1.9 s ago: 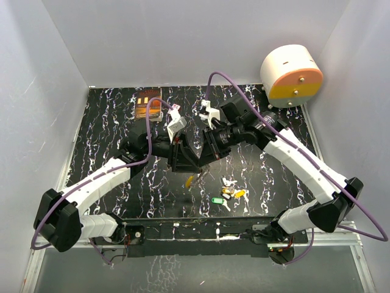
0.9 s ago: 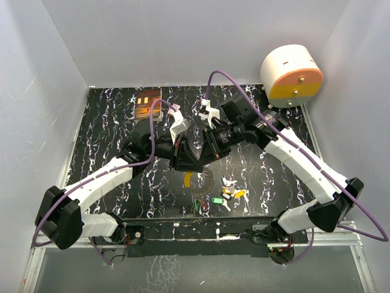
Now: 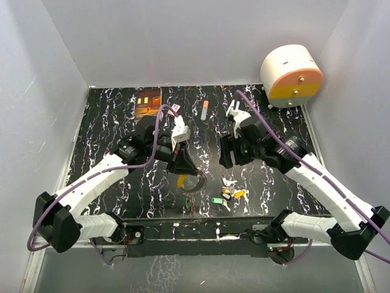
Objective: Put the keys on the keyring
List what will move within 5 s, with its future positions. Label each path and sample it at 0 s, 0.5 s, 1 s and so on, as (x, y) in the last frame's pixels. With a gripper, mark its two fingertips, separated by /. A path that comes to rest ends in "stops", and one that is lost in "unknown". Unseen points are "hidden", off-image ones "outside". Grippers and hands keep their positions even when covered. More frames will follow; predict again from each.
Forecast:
large keyring with yellow grip: (192, 181) (190, 179) (189, 178) (189, 178) (189, 176) (187, 168) (186, 166) stops
key with green tag: (188, 204) (186, 199) (185, 196) (184, 196) (184, 195) (183, 189) (180, 186) (176, 183) (174, 182) (175, 184) (178, 186)
key with red tag: (193, 206) (189, 200) (186, 197) (186, 197) (187, 196) (187, 189) (182, 187) (177, 185) (175, 184) (176, 185) (182, 186)
key with black tag: (229, 182) (229, 182) (229, 182) (228, 182) (224, 178) (218, 157) (219, 166) (221, 175) (224, 181) stops
robot's left gripper: (198, 172)/(198, 173) (195, 168)/(195, 169) (195, 167)/(195, 168) (195, 167)/(195, 168) (194, 167)/(195, 168) (194, 158)/(194, 159) (191, 155)/(191, 156) stops
robot's right gripper: (221, 161)/(236, 156) (228, 180)/(241, 177) (224, 182)/(232, 180) (224, 183)/(230, 182) (227, 184)/(228, 184) (221, 161)/(222, 160) (223, 184)/(224, 184) (225, 182)/(228, 181) (224, 181)/(228, 180) stops

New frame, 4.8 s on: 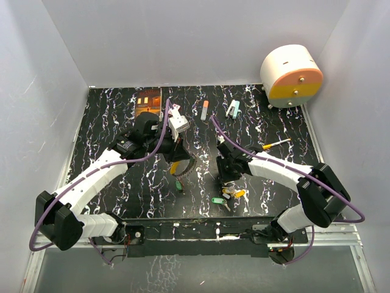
key with green tag: (179, 187) (178, 185) (178, 181) (176, 175) (173, 175) (175, 178) (177, 179) (176, 177) (176, 175) (176, 179) (177, 179)
key with red tag: (182, 186) (182, 184) (182, 180) (179, 175) (176, 175) (178, 178) (180, 179) (179, 177) (179, 176) (179, 179) (179, 180)
key with black tag: (225, 182) (226, 179) (223, 173) (208, 167) (197, 165) (192, 158) (191, 155) (192, 156) (193, 157) (193, 160) (193, 163)
robot's right gripper: (221, 181)/(225, 180) (223, 183)/(224, 183) (221, 169)/(221, 169) (206, 171)/(206, 170) (195, 159)/(195, 158) (192, 150)/(193, 150) (192, 148)/(192, 148) (193, 148)/(193, 148) (194, 151)/(195, 150) (195, 153)/(196, 153) (193, 157)/(194, 157)

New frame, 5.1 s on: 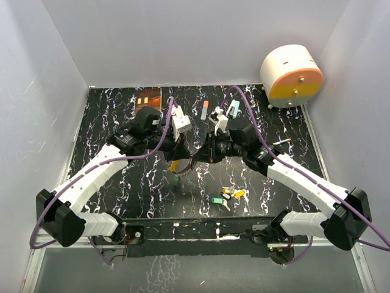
large keyring with yellow grip: (182, 165) (187, 169) (192, 173) (194, 176) (193, 178) (193, 180) (193, 180) (193, 181) (190, 181) (190, 178) (195, 172)
key with green tag: (177, 179) (184, 185) (191, 191) (193, 193) (192, 195) (190, 198) (188, 200) (188, 200) (187, 192) (191, 183) (197, 180)
key with red tag: (179, 180) (186, 186) (193, 192) (193, 194) (193, 195) (193, 198) (191, 200) (191, 200) (190, 190) (193, 179) (199, 176)
key with black tag: (193, 163) (195, 166) (197, 169) (197, 172) (196, 174) (196, 175) (196, 176) (196, 176) (196, 179) (197, 177) (199, 170)
robot's left gripper: (191, 155)/(191, 156) (195, 161)/(195, 162) (198, 163)/(198, 164) (198, 166)/(198, 167) (198, 168)/(197, 169) (197, 170)/(197, 171) (197, 170)/(197, 171) (197, 171)/(197, 171) (196, 171)/(196, 173) (195, 168)/(194, 173) (195, 157)/(195, 159)
robot's right gripper: (193, 158)/(193, 158) (199, 164)/(203, 161) (201, 162)/(204, 158) (196, 164)/(198, 159) (195, 165)/(196, 163) (194, 164)/(195, 162) (193, 165)/(194, 163) (194, 165)/(194, 165) (192, 168)/(192, 168) (193, 171)/(194, 171) (198, 160)/(198, 160)

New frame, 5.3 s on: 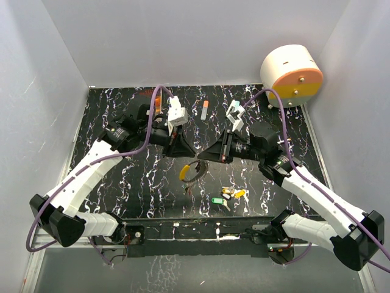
large keyring with yellow grip: (194, 171) (201, 163) (203, 159) (204, 158) (204, 159) (205, 160) (210, 157) stops
key with green tag: (187, 190) (196, 181) (197, 176) (198, 172) (200, 171) (199, 172) (210, 165) (207, 167) (206, 169) (200, 170) (205, 172)
key with red tag: (190, 191) (198, 180) (201, 175) (199, 171) (203, 169) (201, 173) (212, 165) (209, 168) (208, 168) (203, 169) (208, 170)
key with black tag: (198, 166) (202, 158) (203, 155) (204, 155) (204, 156) (205, 157) (206, 156) stops
robot's left gripper: (195, 154)/(195, 155) (198, 161)/(198, 162) (201, 159)/(201, 161) (201, 157)/(202, 160) (202, 155)/(203, 159) (204, 154)/(205, 158) (204, 153)/(205, 157) (206, 154)/(206, 155) (205, 153)/(207, 158) (206, 152)/(207, 158) (203, 145)/(206, 151)
robot's right gripper: (199, 155)/(199, 155) (207, 143)/(207, 144) (207, 143)/(207, 143) (205, 143)/(206, 144) (205, 145)/(206, 145) (205, 145)/(205, 146) (205, 145)/(205, 145) (204, 145)/(205, 145) (205, 146)/(205, 146) (205, 145)/(205, 146) (207, 144)/(207, 144)

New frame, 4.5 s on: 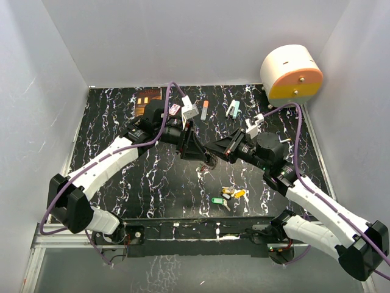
large keyring with yellow grip: (208, 159) (210, 159) (211, 159) (211, 157) (210, 154) (209, 151) (210, 149) (211, 148) (212, 146) (212, 145) (213, 151)
key with green tag: (200, 170) (205, 172) (210, 174) (210, 173) (205, 171) (202, 169) (201, 166) (202, 164) (206, 160) (204, 158) (209, 160)
key with red tag: (203, 169) (208, 170) (213, 171) (212, 170) (207, 170) (203, 169) (203, 166) (206, 163) (210, 160) stops
key with black tag: (207, 157) (209, 156) (211, 155) (212, 153) (212, 149) (212, 146) (212, 145) (212, 144) (213, 144) (212, 142) (212, 149)
robot's left gripper: (206, 152)/(207, 158) (203, 145)/(206, 152) (201, 137)/(204, 141) (209, 139)/(211, 143) (207, 138)/(209, 141) (211, 137)/(212, 140) (212, 138)/(214, 142) (213, 139)/(214, 141) (213, 140)/(214, 140) (213, 138)/(213, 139) (208, 136)/(208, 137)
robot's right gripper: (205, 145)/(205, 146) (207, 144)/(207, 144) (213, 147)/(213, 148) (216, 141)/(216, 141) (216, 135)/(216, 136) (214, 135)/(215, 135) (214, 134)/(215, 134) (215, 132)/(215, 133) (215, 131)/(215, 132) stops

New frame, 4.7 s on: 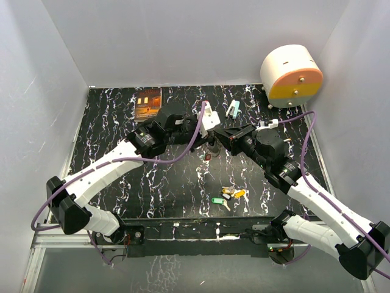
large keyring with yellow grip: (213, 145) (214, 157) (215, 168) (216, 179) (216, 179) (216, 179) (216, 179) (217, 179) (218, 178) (221, 176) (225, 174)
key with green tag: (203, 157) (214, 162) (224, 167) (234, 172) (234, 172) (234, 172) (234, 173) (235, 174) (235, 174) (237, 170) (239, 163)
key with red tag: (208, 157) (212, 162) (217, 167) (221, 172) (221, 172) (221, 172) (221, 172) (221, 172) (223, 172) (227, 170) (232, 168)
key with black tag: (211, 141) (212, 156) (213, 171) (214, 185) (214, 185) (214, 185) (214, 185) (214, 185) (215, 184) (219, 182) (222, 179)
key with yellow tag: (227, 190) (221, 192) (214, 194) (208, 196) (208, 196) (208, 196) (208, 196) (208, 196) (208, 195) (211, 193) (215, 190)
robot's left gripper: (212, 137)/(212, 138) (206, 135)/(207, 136) (206, 135)/(206, 136) (202, 136)/(202, 137) (190, 135)/(193, 139) (187, 137)/(190, 143) stops
robot's right gripper: (214, 130)/(214, 131) (212, 132)/(212, 133) (212, 133)/(211, 134) (220, 133)/(220, 134) (223, 155)/(229, 158) (233, 162)/(238, 162) (232, 167)/(236, 167) (232, 169)/(237, 169) (233, 170)/(235, 169) (238, 166)/(239, 166) (232, 156)/(237, 156)

